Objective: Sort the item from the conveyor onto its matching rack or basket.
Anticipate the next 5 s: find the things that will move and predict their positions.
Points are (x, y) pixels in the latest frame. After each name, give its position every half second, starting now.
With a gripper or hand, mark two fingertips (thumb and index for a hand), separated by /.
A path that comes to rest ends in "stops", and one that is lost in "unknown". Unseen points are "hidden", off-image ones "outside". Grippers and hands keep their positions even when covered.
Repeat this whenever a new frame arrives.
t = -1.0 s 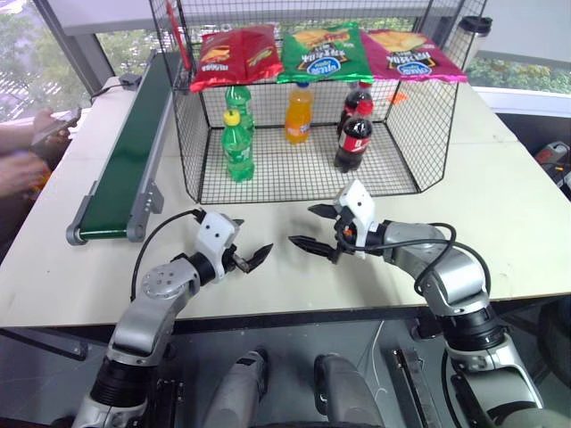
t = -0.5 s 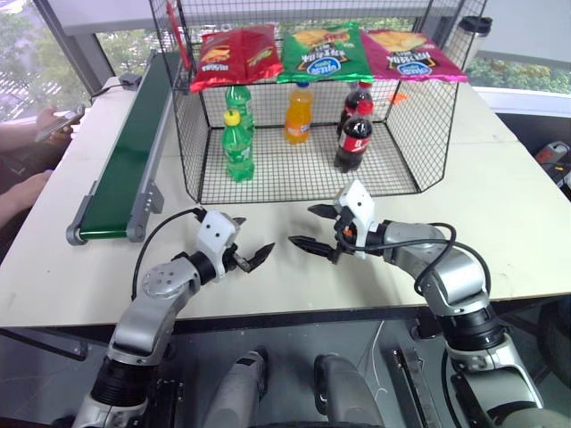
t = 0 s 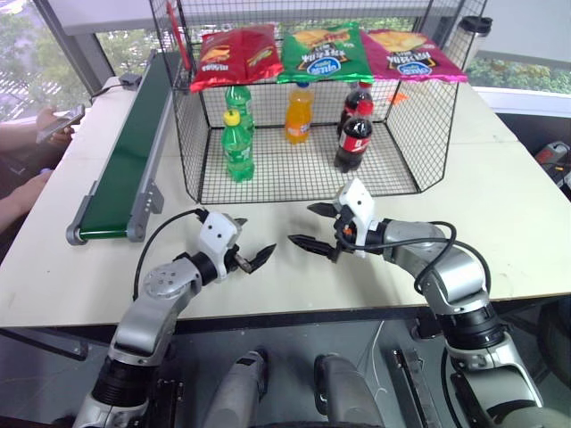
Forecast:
orange soda bottle with blue cap: (52, 191) (65, 155) (146, 41) (145, 56) (133, 76) (120, 98) (109, 123) (92, 155) (83, 182) (145, 188) (251, 198)
left gripper: (248, 219)/(277, 243) (248, 219)/(277, 244) (248, 219)/(277, 244) (247, 220)/(276, 244) (242, 217)/(271, 241) (141, 190)/(183, 202) (70, 203)/(114, 203) (73, 197)/(115, 198) (89, 198)/(132, 200) (157, 198)/(192, 208) (261, 209)/(281, 235)
right gripper: (307, 207)/(287, 236) (306, 207)/(287, 236) (306, 208)/(287, 237) (305, 207)/(286, 238) (300, 204)/(282, 237) (284, 198)/(270, 239) (276, 195)/(264, 237) (280, 195)/(266, 236) (281, 195)/(267, 236) (283, 190)/(269, 232) (287, 183)/(271, 224)
hand on the left: (46, 172)/(53, 177) (59, 135)/(71, 139) (140, 9)/(151, 21) (68, 41)/(43, 29) (20, 229)/(25, 235) outside outside outside outside outside outside

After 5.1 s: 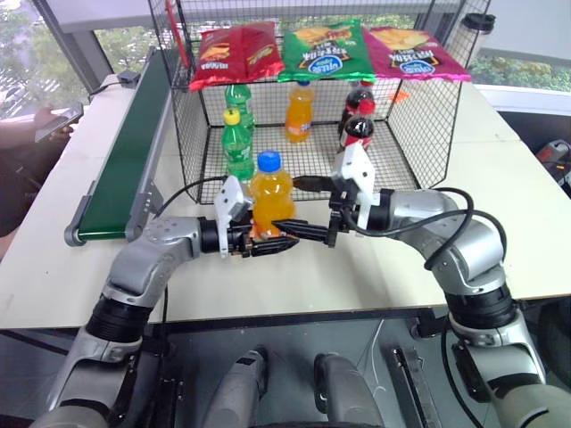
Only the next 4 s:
orange soda bottle with blue cap: (272, 201) (282, 212) (285, 211) (286, 209) (295, 178) (302, 145) stops
left gripper: (282, 211)/(299, 240) (289, 223)/(307, 251) (292, 222)/(310, 251) (278, 215)/(301, 252) (250, 203)/(277, 228) (224, 185)/(260, 201) (229, 189)/(265, 204) (233, 191)/(268, 206) (236, 193)/(271, 209)
right gripper: (287, 182)/(271, 222) (285, 174)/(267, 216) (287, 179)/(269, 211) (289, 176)/(269, 207) (301, 149)/(280, 169) (314, 121)/(290, 130) (320, 127)/(293, 139) (330, 136)/(301, 152) (340, 145)/(309, 164)

